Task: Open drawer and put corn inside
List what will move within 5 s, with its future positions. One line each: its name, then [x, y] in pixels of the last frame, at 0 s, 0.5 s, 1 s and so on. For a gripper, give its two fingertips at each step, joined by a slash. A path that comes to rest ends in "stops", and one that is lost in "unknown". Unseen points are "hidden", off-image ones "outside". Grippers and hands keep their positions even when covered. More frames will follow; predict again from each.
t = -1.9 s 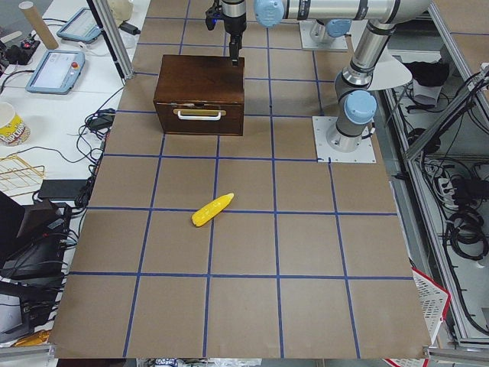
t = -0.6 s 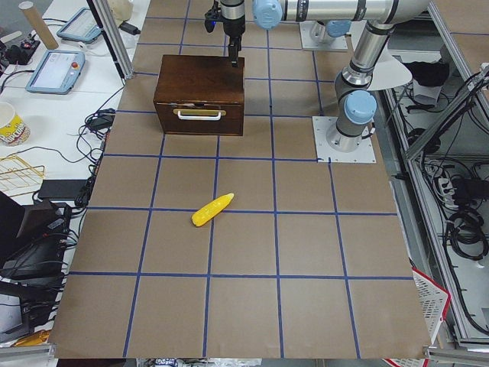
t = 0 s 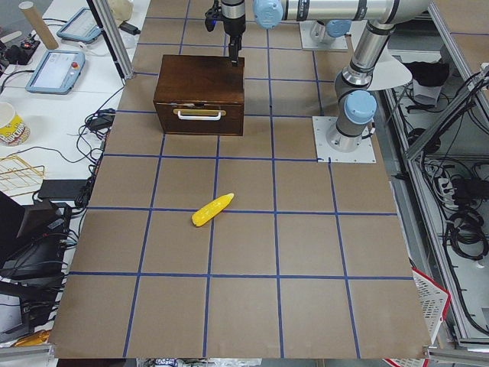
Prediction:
robot's left gripper: [236, 67]/[239, 51] [234, 67]/[237, 51] [226, 74]/[227, 57] [216, 97]/[218, 77] [208, 123]/[212, 102] [203, 131]/[208, 110] [203, 134]/[207, 113] [200, 136]/[203, 115] [198, 136]/[200, 115] stops

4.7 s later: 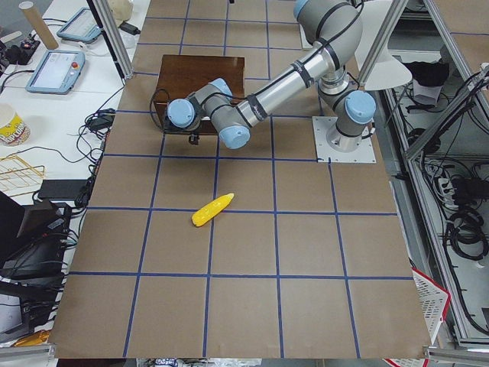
wooden drawer with white handle: [201, 99] [201, 99] [201, 99] [201, 99] [201, 101] [201, 104] [200, 108] [200, 110] [200, 112] stops
robot's left gripper: [198, 137]/[199, 116] [198, 138]/[199, 117] [196, 139]/[198, 118] [195, 140]/[197, 119] [196, 143]/[197, 122] [195, 144]/[196, 123] [196, 149]/[196, 128] [196, 153]/[196, 131] [196, 156]/[196, 135] stops

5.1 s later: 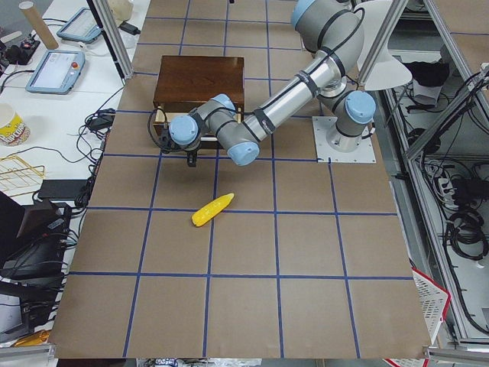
robot's left gripper: [194, 160]/[194, 138] [194, 161]/[194, 139] [194, 165]/[194, 143] [193, 168]/[194, 146] [193, 170]/[194, 147] [188, 173]/[188, 150] [199, 194]/[191, 172] [211, 205]/[197, 187] [214, 216]/[199, 200] [215, 218]/[201, 204] [211, 216]/[204, 209]

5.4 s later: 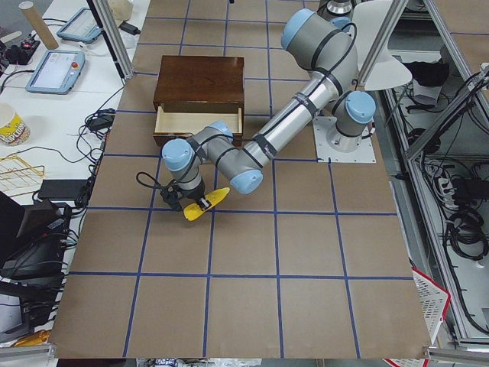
yellow corn cob: [206, 204] [199, 170] [193, 136] [191, 120] [194, 120] [197, 122] [198, 125] stops
robot's left gripper: [205, 210]/[200, 205] [192, 179]/[189, 174] [186, 138]/[184, 132] [187, 114]/[187, 109] [192, 118]/[192, 113] [193, 126]/[193, 121] [195, 129]/[195, 116] [193, 124]/[193, 106] [193, 98]/[192, 80] [201, 65]/[204, 50] [218, 68]/[221, 53]

